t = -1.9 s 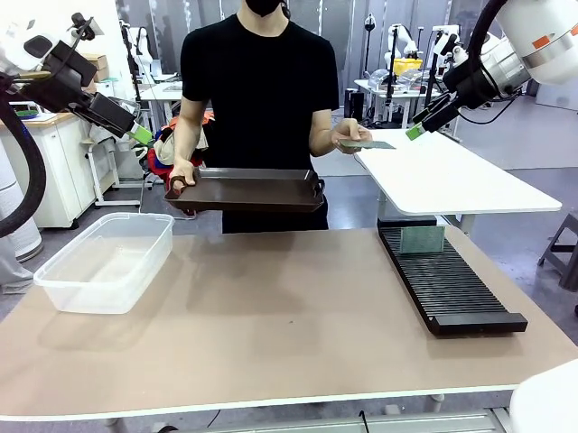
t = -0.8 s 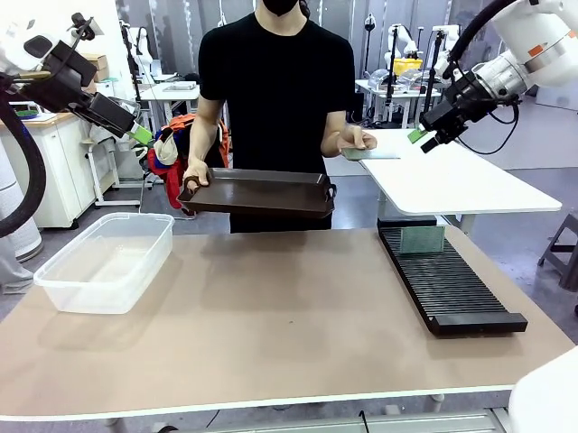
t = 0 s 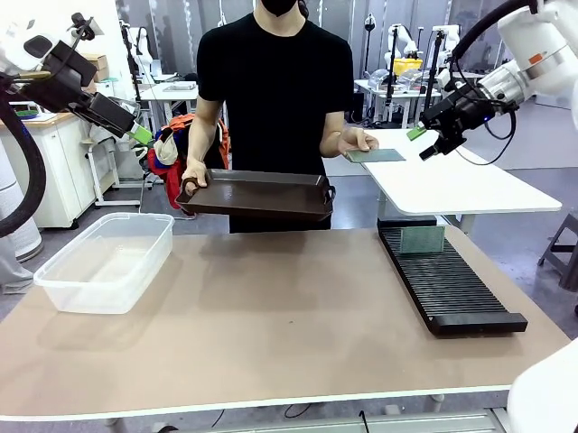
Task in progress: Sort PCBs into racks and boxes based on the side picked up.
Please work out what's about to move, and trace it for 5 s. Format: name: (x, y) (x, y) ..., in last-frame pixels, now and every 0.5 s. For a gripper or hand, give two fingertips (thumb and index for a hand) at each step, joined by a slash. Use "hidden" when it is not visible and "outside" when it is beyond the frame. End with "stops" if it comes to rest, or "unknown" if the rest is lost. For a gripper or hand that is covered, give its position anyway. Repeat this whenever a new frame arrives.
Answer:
right gripper: (408, 137)/(421, 157) (401, 135)/(410, 161) (393, 134)/(400, 164) (386, 132)/(389, 168) (383, 138)/(386, 164) (381, 145)/(384, 161) (382, 151)/(384, 159) stops
hand on the left: (204, 186)/(190, 192) (203, 186)/(189, 192) (202, 186)/(188, 192) (201, 186)/(187, 192) (201, 186)/(187, 193) (201, 187)/(187, 193) (201, 187)/(186, 194) (201, 188)/(187, 194) (199, 188)/(185, 194) (196, 189)/(182, 193) (191, 191)/(177, 196)
hand on the right: (365, 149)/(372, 151) (365, 150)/(372, 152) (364, 151)/(371, 152) (364, 152)/(371, 153) (363, 153)/(371, 153) (363, 154)/(370, 154) (363, 155)/(370, 155) (364, 157)/(371, 156) (364, 157)/(370, 156) (362, 156)/(368, 156) (315, 187)/(324, 195)

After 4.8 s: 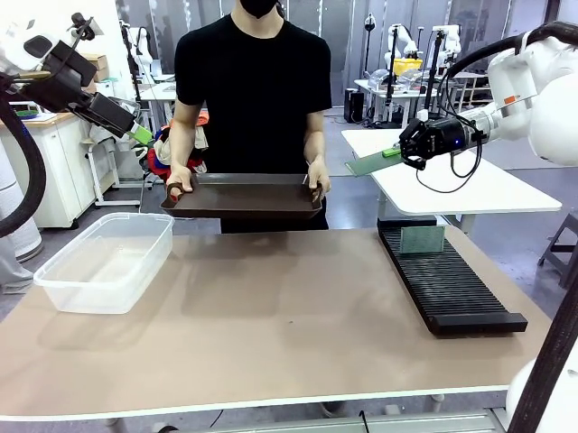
green circuit board: (376, 162) (377, 161) (382, 155) (393, 147) (411, 148) (433, 161) (441, 173) (443, 183) (448, 199) (453, 224) (455, 241)
dark brown tray: (245, 196) (251, 196) (258, 198) (263, 200) (267, 198) stops
right gripper: (383, 154)/(385, 159) (384, 152)/(386, 157) (390, 145)/(392, 149) (402, 135)/(404, 138) (422, 135)/(423, 135) (448, 148)/(448, 145) (456, 162)/(455, 158) (458, 173)/(457, 168) (462, 189)/(462, 185) (466, 215)/(465, 210) (465, 232)/(464, 227)
hand on the left: (189, 190)/(174, 196) (193, 191)/(180, 197) (199, 193)/(187, 199) (205, 193)/(194, 198) (208, 191)/(197, 196) stops
hand on the right: (312, 187)/(322, 195) (319, 186)/(326, 195) (325, 188)/(331, 197) (332, 189)/(337, 199) (336, 187)/(340, 197) stops

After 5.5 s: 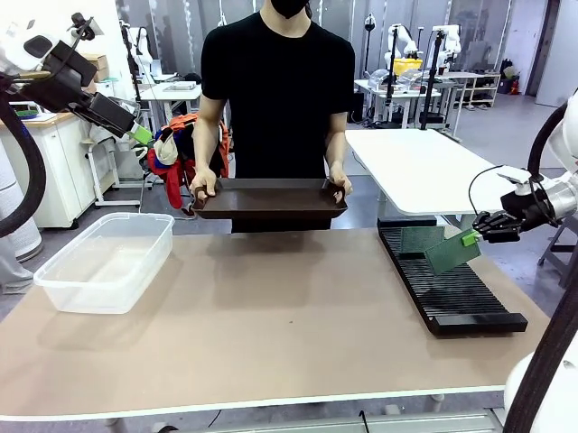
green circuit board: (452, 252) (447, 253) (441, 255) (437, 257) (439, 259) (439, 263) stops
right gripper: (462, 242)/(461, 238) (457, 244)/(456, 240) (451, 246)/(451, 243) (448, 249)/(447, 245) (450, 251)/(449, 248) (453, 257)/(450, 252) (461, 263)/(452, 255) (472, 257)/(453, 245) (476, 253)/(457, 241) (480, 246)/(460, 235) (481, 229)/(461, 218)

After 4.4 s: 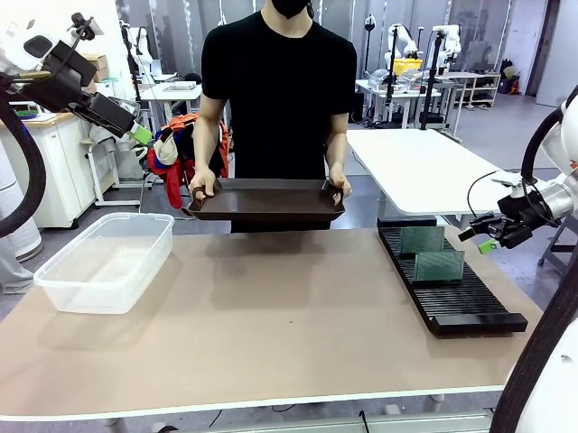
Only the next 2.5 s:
right gripper: (480, 250)/(460, 238) (481, 232)/(461, 221) (482, 215)/(461, 205) (466, 188)/(454, 176) (451, 162)/(447, 145) (441, 153)/(443, 136)

